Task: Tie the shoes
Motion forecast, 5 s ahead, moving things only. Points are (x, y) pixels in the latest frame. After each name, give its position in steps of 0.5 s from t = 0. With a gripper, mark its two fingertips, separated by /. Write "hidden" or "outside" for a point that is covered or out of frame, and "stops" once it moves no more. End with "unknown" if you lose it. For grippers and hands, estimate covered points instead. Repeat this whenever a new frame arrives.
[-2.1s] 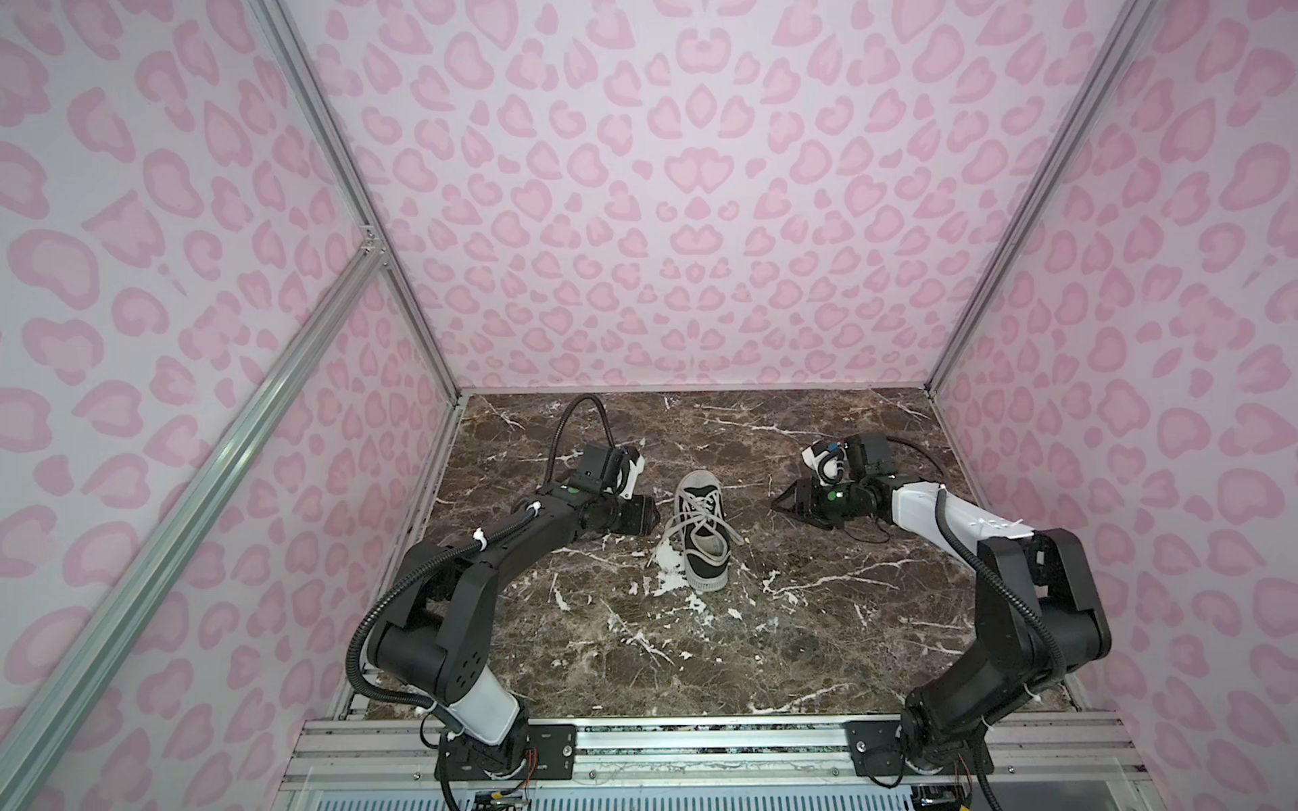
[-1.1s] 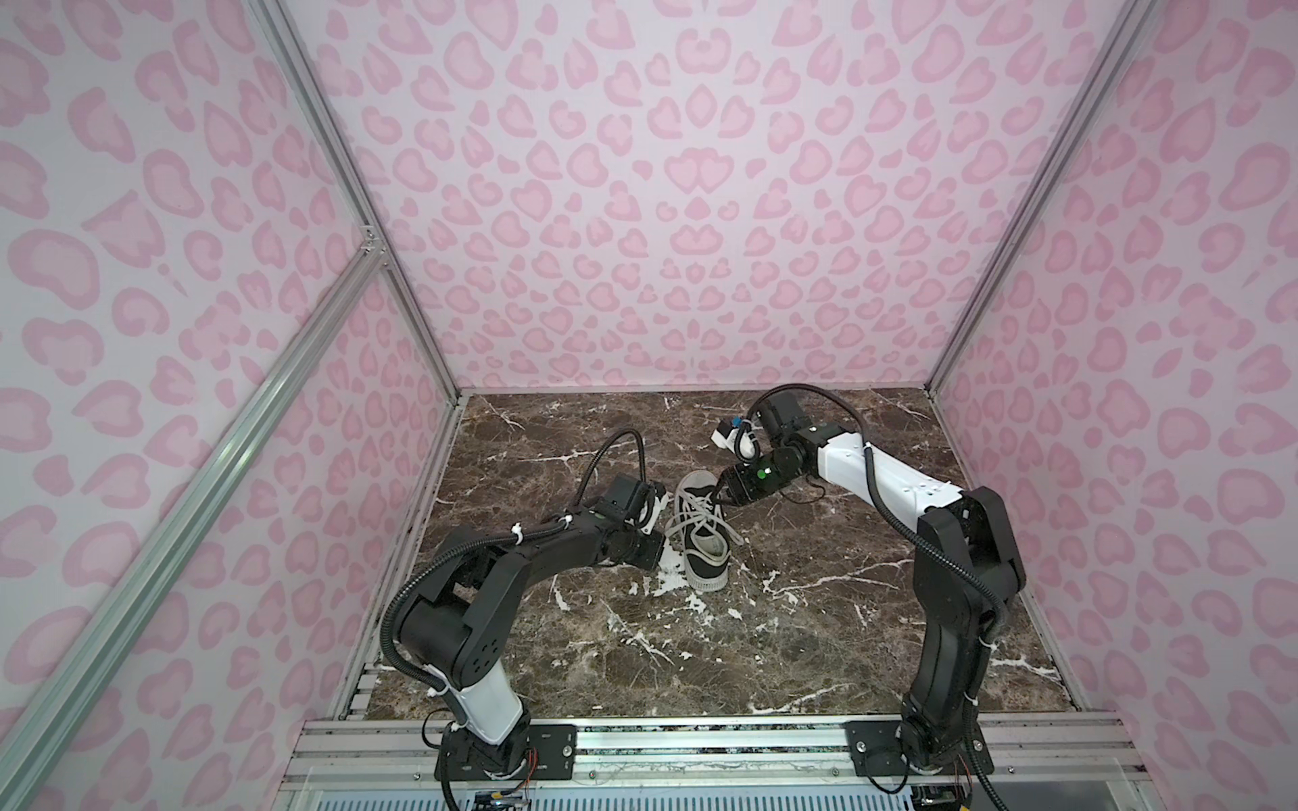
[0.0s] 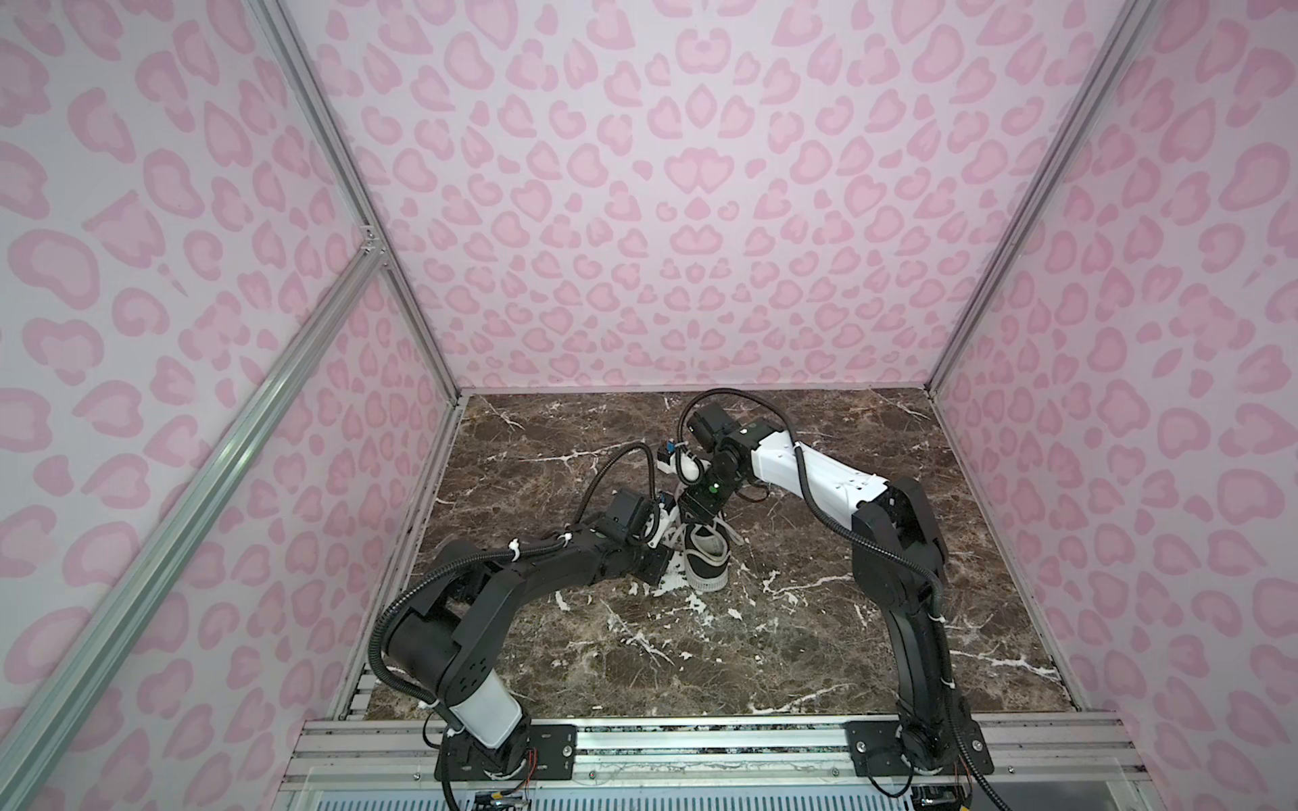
robot's left gripper: (666, 559)/(666, 559) (665, 560)/(665, 560) (665, 560)/(665, 560) (666, 557)/(666, 557) (673, 532)/(673, 532) (681, 507)/(681, 507) (694, 488)/(694, 488) stops
robot's right gripper: (683, 520)/(700, 498) (683, 515)/(696, 501) (683, 513)/(690, 506) (689, 508)/(689, 508) (692, 506)/(693, 505) (689, 512)/(689, 511) (685, 522)/(685, 522) (683, 528)/(686, 525) (695, 522)/(708, 512) (692, 520)/(705, 513) (670, 536)/(680, 527)

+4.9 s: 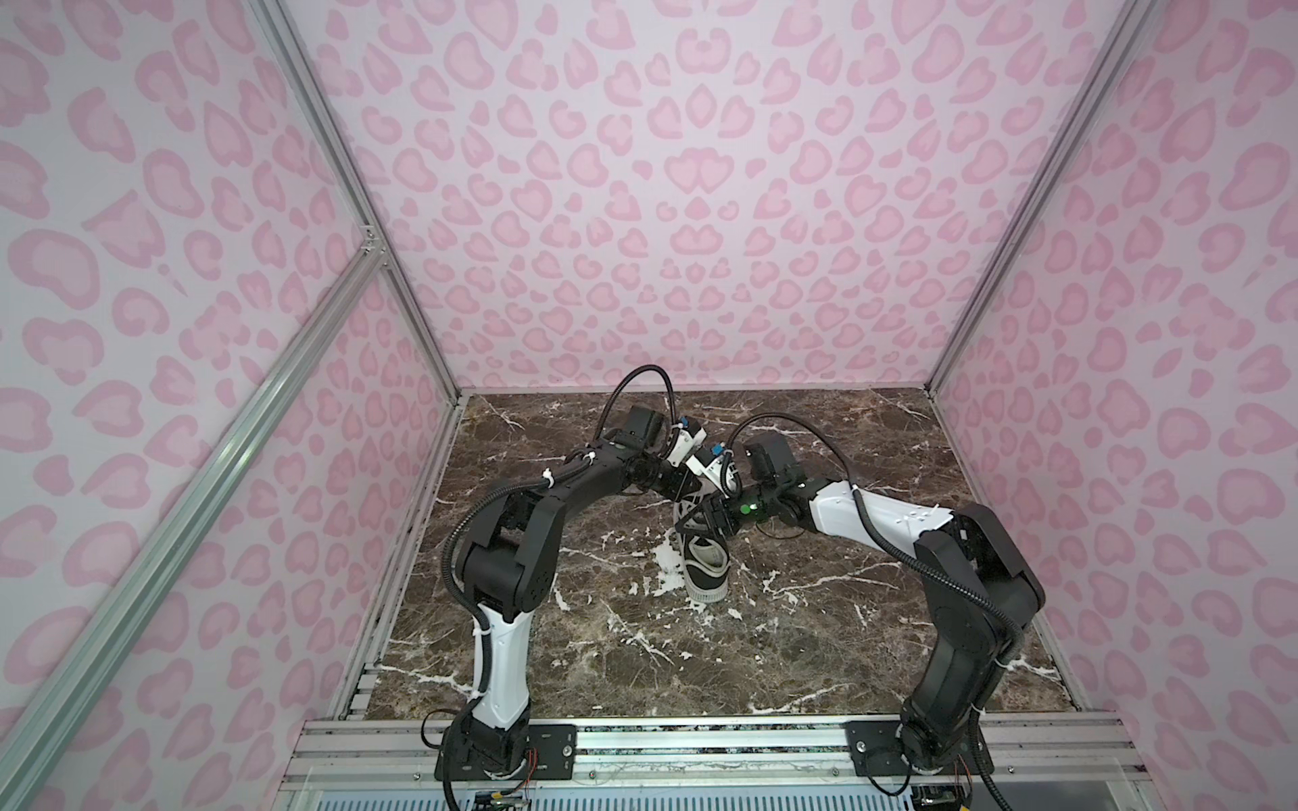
robot's left gripper: (702, 485)/(702, 485) (711, 482)/(711, 482) (742, 499)/(742, 499) (760, 511)/(760, 511) (759, 519)/(770, 529) (735, 480)/(755, 497) (669, 525)/(689, 536) (671, 529)/(682, 535) (671, 519)/(676, 522) (666, 513)/(672, 516) (663, 505)/(672, 510)
robot's right gripper: (676, 528)/(686, 520) (696, 526)/(707, 516) (765, 509)/(779, 505) (768, 511)/(782, 508) (770, 513)/(784, 510) (759, 515)/(774, 511) (737, 541)/(754, 539) (727, 546)/(742, 544) (726, 541)/(727, 541) (736, 525)/(736, 525) (736, 508)/(743, 504)

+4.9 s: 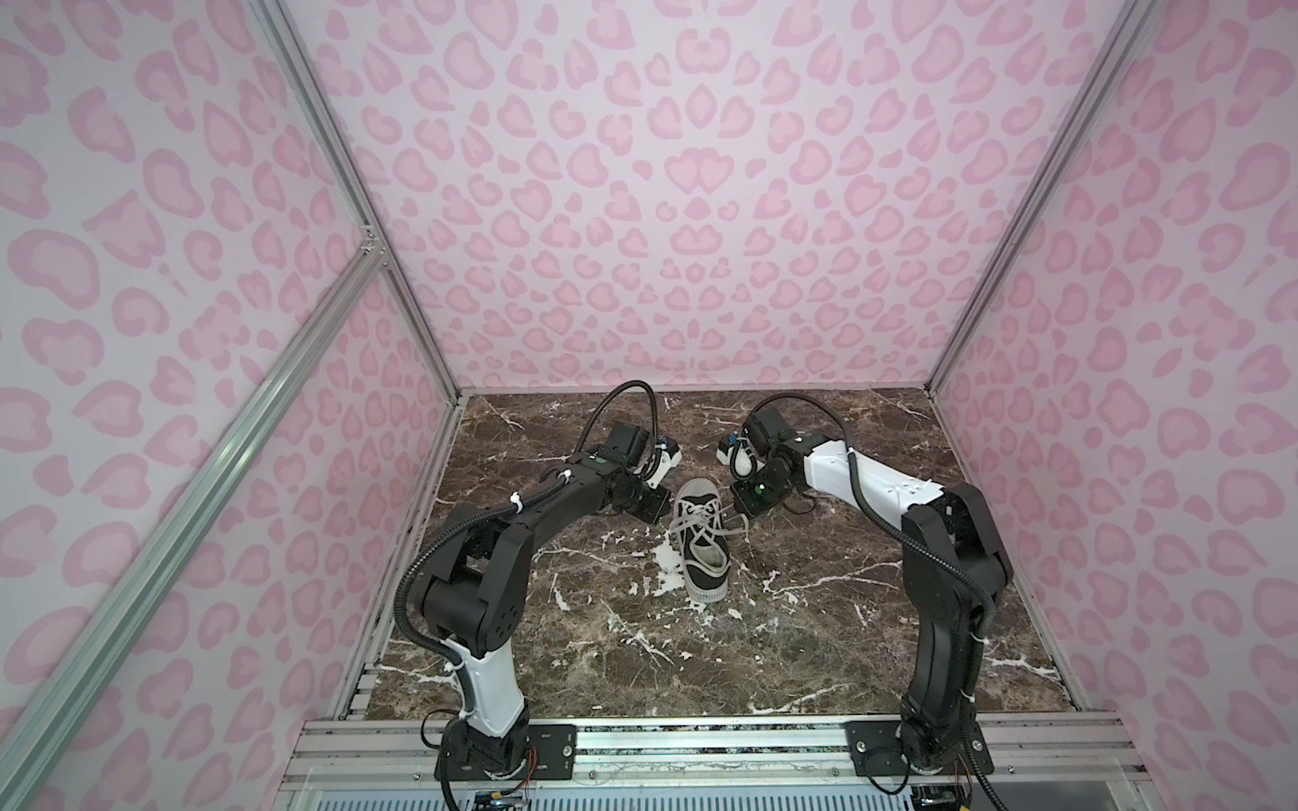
robot's right gripper: (736, 509)/(741, 506) (750, 513)/(765, 503) (745, 514)/(761, 506) (743, 517)/(759, 510) (743, 519)/(759, 512) (743, 519)/(758, 511) (742, 519)/(758, 512) (729, 526)/(744, 519) (703, 516)/(716, 509) (689, 520)/(698, 514) (697, 527)/(706, 519)

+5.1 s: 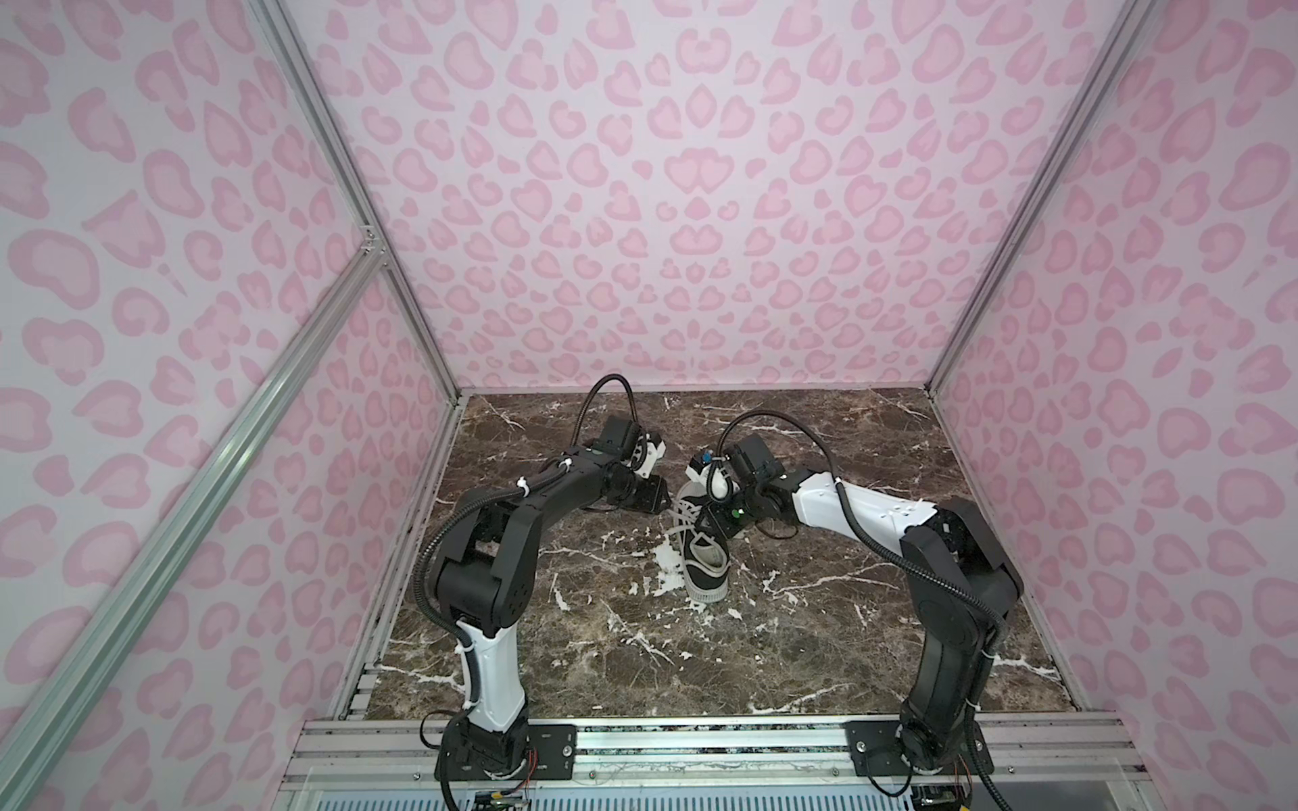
robot's left gripper: (653, 499)/(670, 502) (630, 513)/(652, 514) (635, 505)/(659, 506) (638, 499)/(667, 505) (638, 511)/(666, 516) (637, 501)/(668, 507) (635, 495)/(664, 499) (630, 518)/(660, 525) (639, 504)/(669, 509) (642, 488)/(673, 494) (639, 509)/(667, 519)
robot's right gripper: (697, 527)/(707, 519) (698, 522)/(709, 514) (704, 507)/(717, 498) (710, 502)/(725, 496) (730, 502)/(746, 499) stops

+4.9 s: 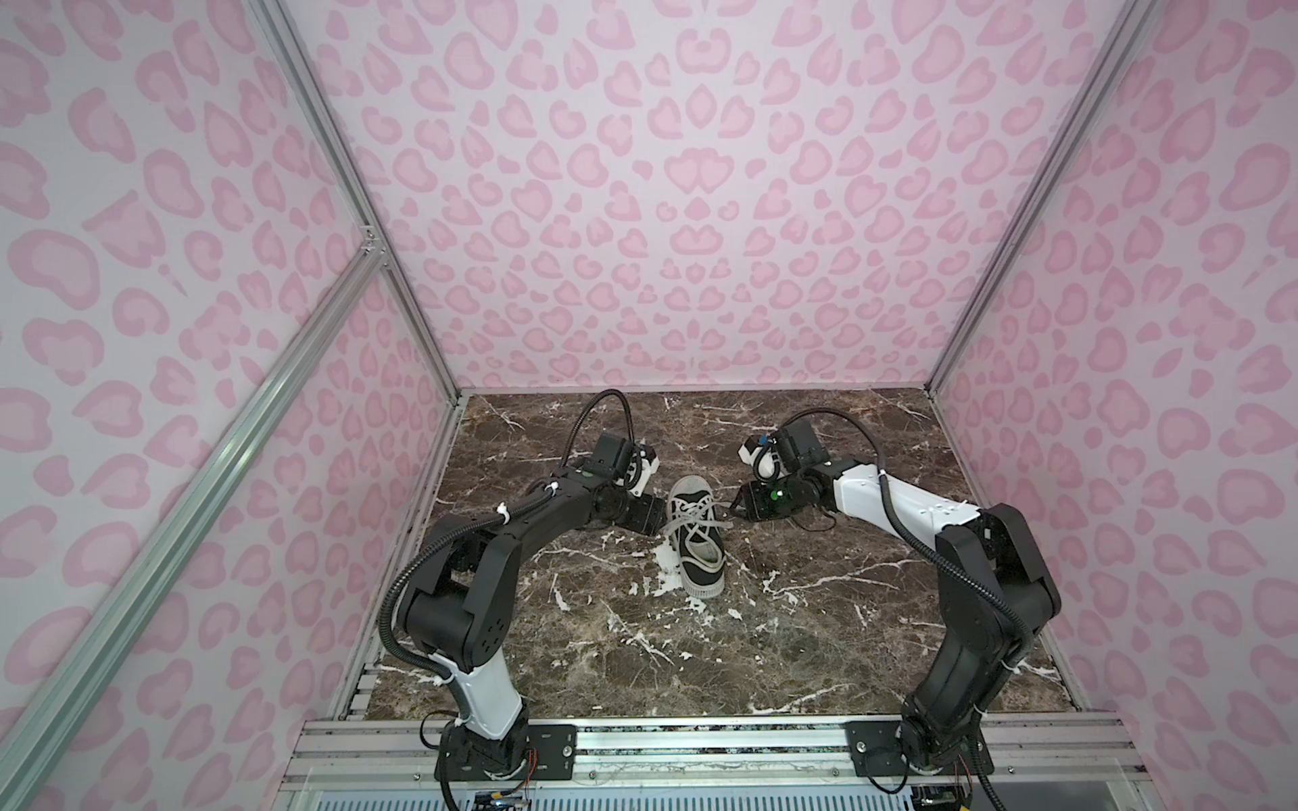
robot's left gripper: (636, 510)/(665, 519) (622, 501)/(651, 506) (602, 517)/(631, 517) (595, 525)/(625, 524) (594, 526)/(623, 524) (594, 527)/(624, 525) (626, 515)/(653, 516) (653, 506)/(674, 502) (664, 508)/(675, 505) (667, 506)/(668, 505) (663, 508)/(664, 508)
robot's right gripper: (731, 511)/(746, 509) (693, 510)/(707, 500) (677, 512)/(688, 495) (674, 514)/(682, 496) (677, 516)/(682, 504) (680, 516)/(680, 516) (687, 506)/(687, 506) (683, 504)/(684, 503) (684, 503)/(685, 502) (686, 500)/(693, 495) (690, 519)/(698, 509)

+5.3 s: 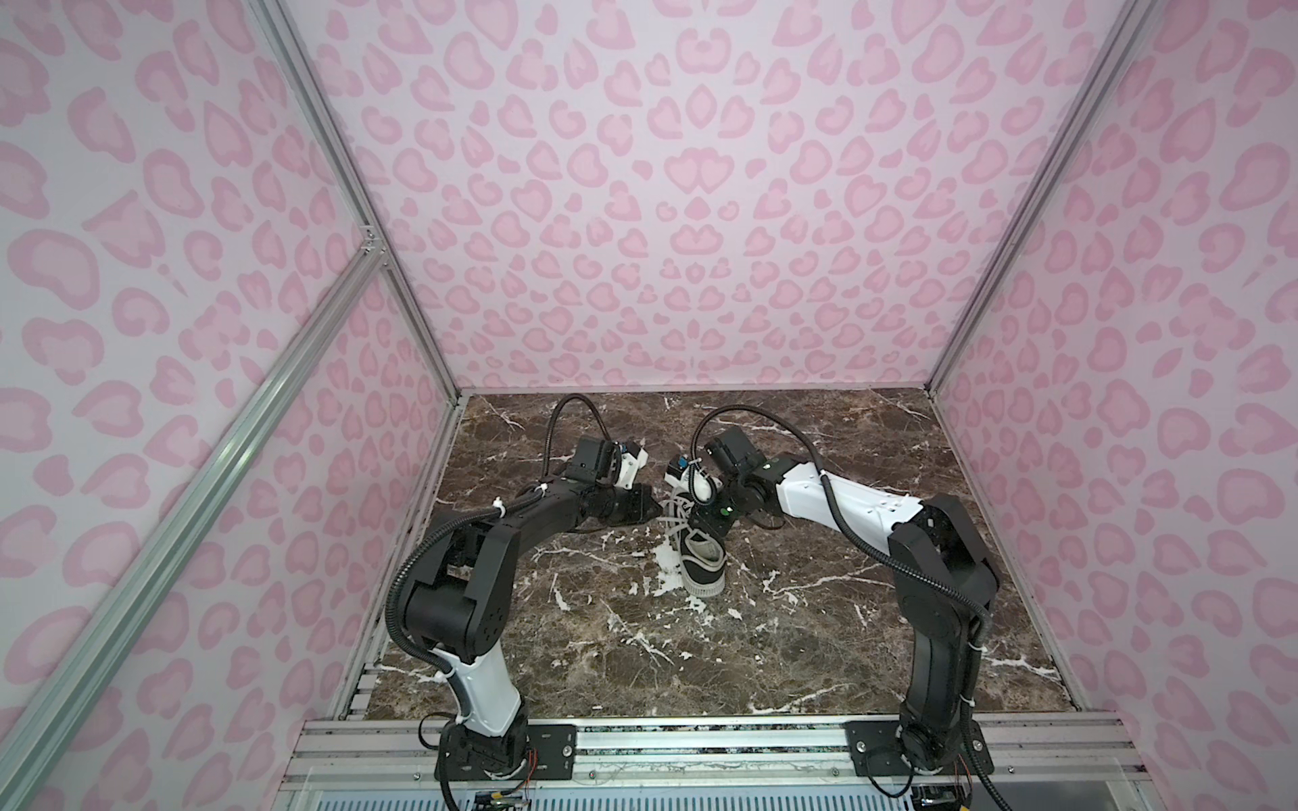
robot's left gripper: (662, 510)/(662, 510) (661, 507)/(661, 507) (660, 507)/(660, 507) (651, 512)/(651, 512) (643, 511)/(648, 512) (622, 502)/(649, 505) (614, 502)/(648, 503) (597, 492)/(637, 495) (637, 542)/(665, 549) (660, 535)/(673, 538) (675, 532)/(679, 533)
robot's right gripper: (690, 524)/(695, 518) (692, 526)/(698, 517) (694, 524)/(697, 520) (694, 526)/(697, 522) (695, 528)/(699, 523) (701, 513)/(711, 502) (723, 509)/(742, 497) (760, 492)/(797, 479) (759, 500)/(798, 492) stops

